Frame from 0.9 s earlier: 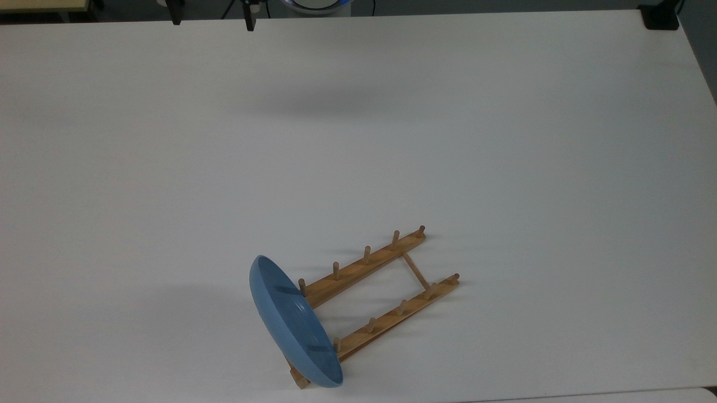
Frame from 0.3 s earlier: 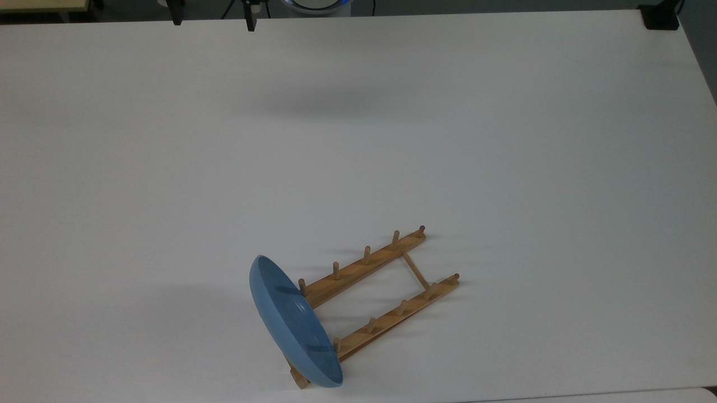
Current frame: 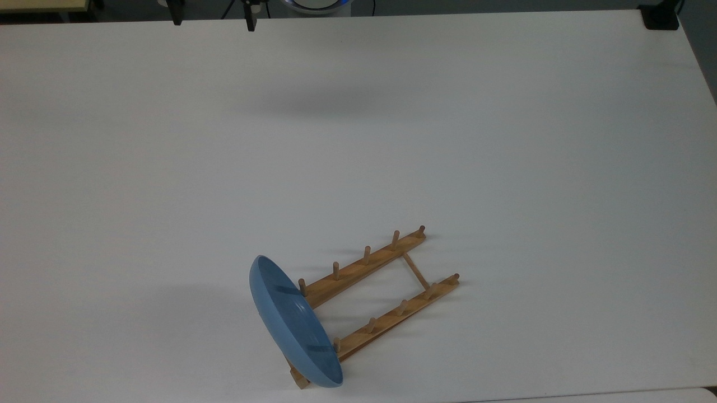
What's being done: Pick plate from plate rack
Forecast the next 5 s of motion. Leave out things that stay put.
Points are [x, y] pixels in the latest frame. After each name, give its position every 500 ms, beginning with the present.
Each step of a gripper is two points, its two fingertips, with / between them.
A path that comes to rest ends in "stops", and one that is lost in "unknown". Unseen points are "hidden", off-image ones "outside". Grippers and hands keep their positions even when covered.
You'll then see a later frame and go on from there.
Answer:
blue plate: [295, 322] [295, 322] [295, 322] [295, 322] [295, 322] [295, 322] [295, 322] [304, 321] [301, 325] [305, 293] [335, 184]
gripper: [185, 26]/[250, 30] [185, 28]/[252, 29] [178, 40]/[245, 34] [157, 133]/[227, 141] [197, 199]/[258, 220] [212, 241]/[277, 262] [241, 268]/[283, 280] [259, 280]/[273, 284] [263, 283]/[269, 284] [240, 243]/[247, 246] [296, 135]/[302, 136]

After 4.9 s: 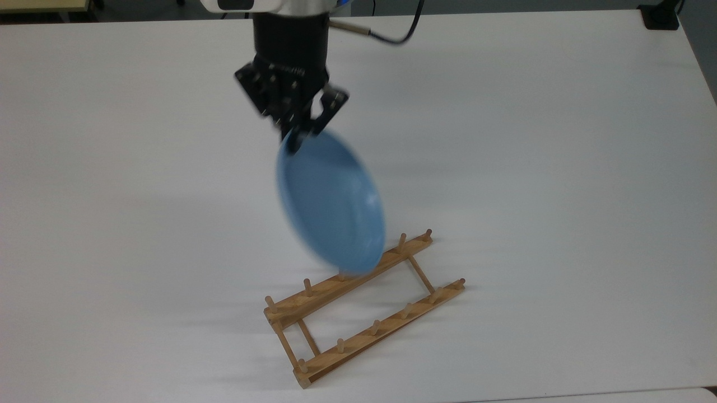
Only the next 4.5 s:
blue plate: [330, 201] [361, 84] [348, 89] [347, 123] [347, 133] [347, 139] stops
gripper: [285, 152]/[290, 154] [314, 68]/[320, 68] [305, 92]/[310, 90] [309, 130]/[313, 128] [296, 144]/[311, 140] [267, 135]/[316, 129] [248, 63]/[303, 65] [222, 12]/[280, 19] [182, 15]/[244, 21] [210, 32]/[273, 36]

